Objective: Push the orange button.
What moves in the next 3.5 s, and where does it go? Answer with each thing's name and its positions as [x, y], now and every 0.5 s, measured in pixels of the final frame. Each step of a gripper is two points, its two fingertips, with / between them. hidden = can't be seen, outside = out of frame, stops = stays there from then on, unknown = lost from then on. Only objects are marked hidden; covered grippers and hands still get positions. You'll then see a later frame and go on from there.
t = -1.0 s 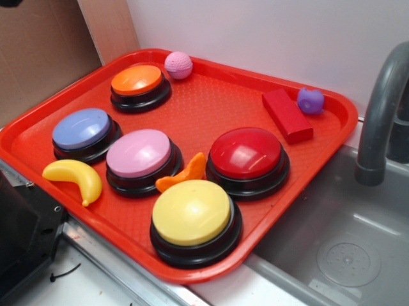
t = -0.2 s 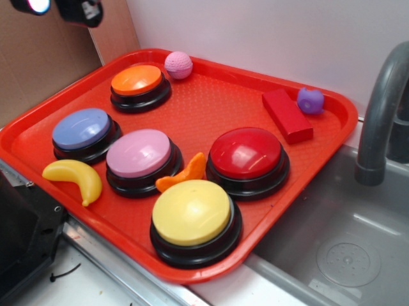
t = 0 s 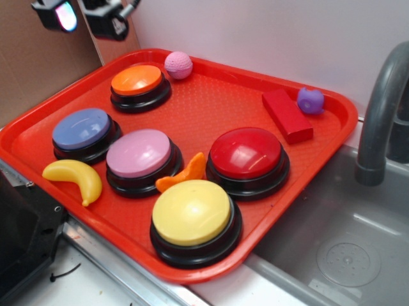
robot's right gripper: [69, 30]/[111, 35] [97, 66]/[135, 67] [120, 77]/[153, 82] [123, 78]/[158, 86] [108, 75]/[144, 83] [93, 61]/[132, 66] [87, 51]/[127, 56] [70, 35]/[110, 38]

